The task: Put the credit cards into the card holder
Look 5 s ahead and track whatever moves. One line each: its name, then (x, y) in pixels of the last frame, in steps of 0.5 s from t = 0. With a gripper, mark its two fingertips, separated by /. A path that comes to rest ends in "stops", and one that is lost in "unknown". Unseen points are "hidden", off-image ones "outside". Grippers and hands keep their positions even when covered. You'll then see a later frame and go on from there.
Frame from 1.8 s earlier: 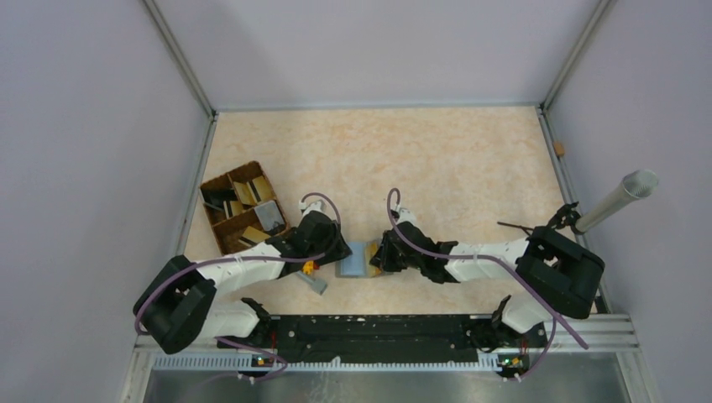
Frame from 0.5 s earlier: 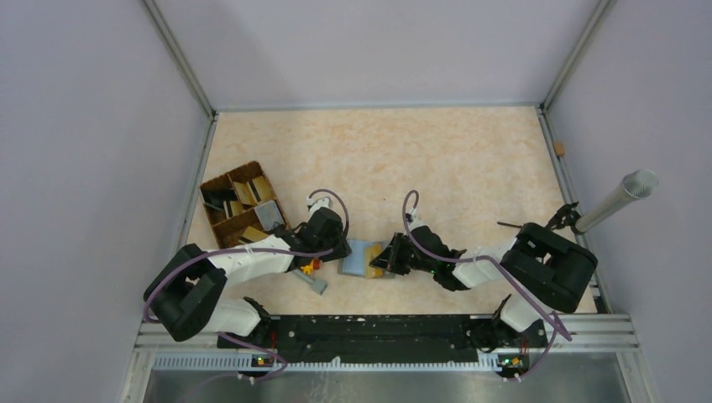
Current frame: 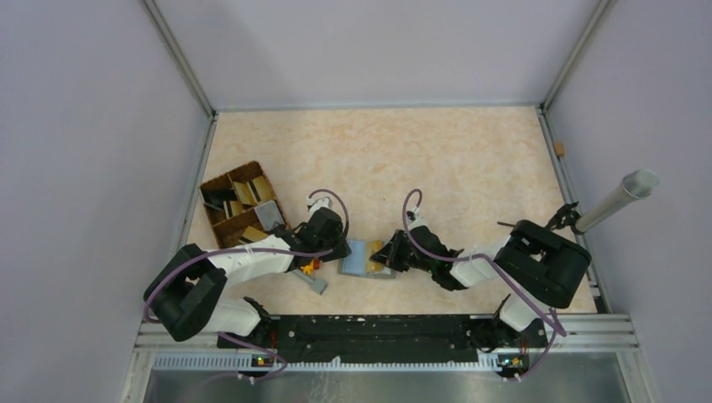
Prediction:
gold credit card: (375, 256) (370, 253) (370, 254) (370, 256) (370, 257) (370, 257) (369, 257) (359, 259) (353, 261) stops
robot's left gripper: (343, 253)/(350, 251) (343, 253)/(349, 252) (343, 253)/(349, 252) (343, 254)/(347, 252) (343, 255)/(348, 253) (344, 256)/(348, 254) (342, 257)/(347, 256) (337, 261)/(346, 258) (314, 245)/(341, 238) (232, 221)/(264, 207) (184, 214)/(213, 195)
robot's right gripper: (372, 257)/(372, 257) (367, 254)/(367, 254) (370, 260)/(370, 260) (361, 258)/(363, 259) (362, 257)/(372, 259) (361, 257)/(378, 256) (362, 260)/(377, 258) (357, 263)/(364, 262) (356, 241)/(368, 241) (341, 218)/(356, 209) (325, 216)/(340, 206)

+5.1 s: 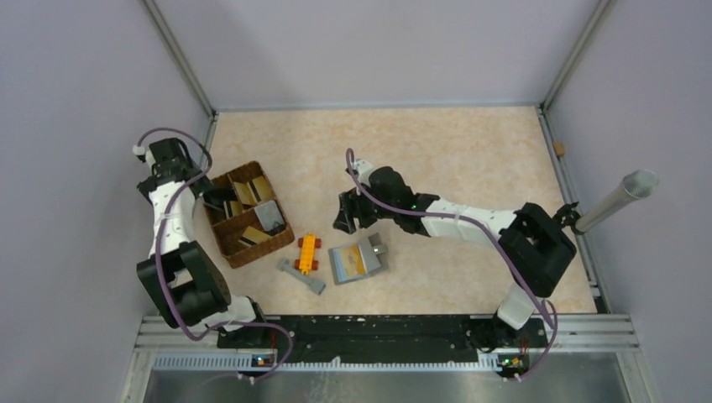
robot's left gripper: (172, 211)/(200, 192) (183, 211)/(211, 195) (183, 212)/(208, 198) (183, 212)/(205, 200) (185, 210)/(201, 201) (183, 205)/(196, 198) (187, 203)/(193, 199) (191, 200)/(191, 200) stops
robot's right gripper: (334, 225)/(348, 216) (340, 231)/(353, 222) (340, 234)/(352, 226) (340, 234)/(351, 227) (339, 234)/(351, 228) stops

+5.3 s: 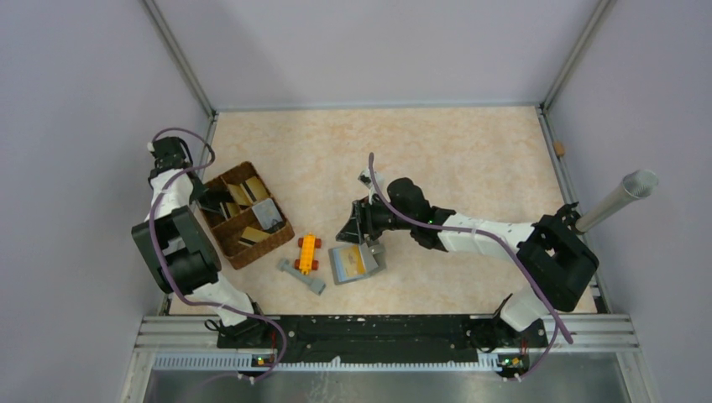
black credit card: (217, 198) (217, 199) (218, 200) (217, 201) (215, 202) (213, 203) (210, 202) (242, 195) (325, 201) (362, 234) (367, 236)
robot's left gripper: (192, 201)/(197, 198) (191, 206)/(205, 199) (194, 208)/(202, 204) (192, 204)/(198, 200) (192, 199)/(193, 198) (186, 194)/(186, 194) (177, 182)/(177, 182) (222, 166)/(222, 166) (328, 195)/(328, 195) (361, 229)/(361, 229) (359, 226)/(365, 234)
robot's right gripper: (337, 237)/(347, 231) (337, 238)/(347, 232) (337, 238)/(347, 232) (337, 238)/(346, 232) (336, 239)/(346, 233) (336, 240)/(346, 234) (337, 239)/(346, 234) (363, 220)/(375, 215) (376, 231)/(385, 219) (370, 237)/(374, 228) (362, 240)/(362, 240)

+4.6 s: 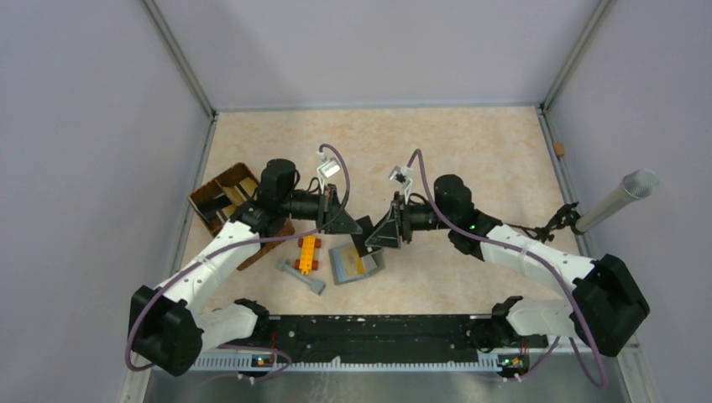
black credit card: (364, 236) (367, 236) (369, 246) (372, 250) (373, 250) (373, 250) (373, 250) (373, 250) (387, 240) (375, 237) (348, 245)
robot's left gripper: (363, 230)/(363, 230) (352, 224)/(363, 233) (328, 242)/(347, 237) (332, 260)/(352, 249) (335, 267)/(348, 259) (332, 269)/(340, 264) (335, 271)/(343, 266) (341, 268)/(345, 265) (340, 259)/(340, 259) stops
robot's right gripper: (365, 242)/(367, 236) (364, 239)/(364, 239) (366, 254)/(366, 254) (374, 255)/(374, 255) (372, 255)/(372, 255) (372, 254)/(372, 254) (372, 254)/(372, 254) (371, 254)/(371, 254) (390, 249)/(390, 249) (373, 242)/(373, 242) (344, 254)/(344, 254)

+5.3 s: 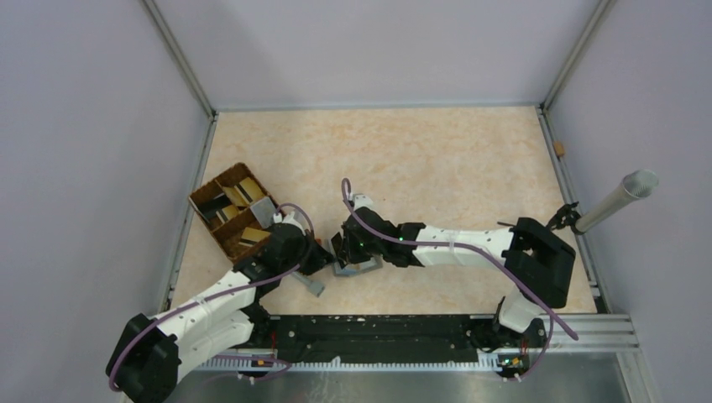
black credit card: (342, 249) hidden (374, 254) (378, 241) (376, 238) (370, 245) (366, 252) (367, 255) (364, 257) (360, 256) (357, 254)
robot's right gripper: (339, 255)/(339, 255) (357, 252)/(357, 252) (367, 253)/(367, 253) (379, 241)/(379, 241) (366, 237)/(366, 237) (355, 244)/(355, 244) (368, 259)/(368, 259) (366, 261)/(366, 261) (362, 261)/(362, 261) (359, 263)/(359, 263) (355, 260)/(355, 260)

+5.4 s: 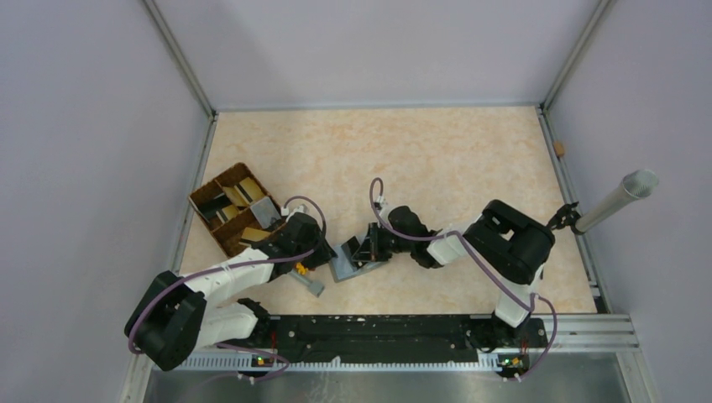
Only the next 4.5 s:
black credit card: (355, 252) (361, 249) (365, 248) (367, 248) (370, 247) (371, 248) (365, 254) (360, 257) stops
robot's left gripper: (329, 259)/(337, 256) (329, 259)/(336, 256) (329, 260)/(336, 256) (329, 260)/(335, 256) (328, 261)/(335, 258) (340, 265)/(345, 262) (345, 263)/(351, 261) (345, 263)/(351, 260) (319, 230)/(345, 223) (249, 200)/(281, 201)
robot's right gripper: (353, 259)/(353, 259) (355, 256)/(362, 255) (355, 258)/(369, 251) (360, 258)/(376, 246) (362, 252)/(379, 239) (365, 249)/(379, 240) (359, 257)/(371, 250) (357, 258)/(367, 254) (364, 228)/(380, 223) (386, 225)/(403, 220)

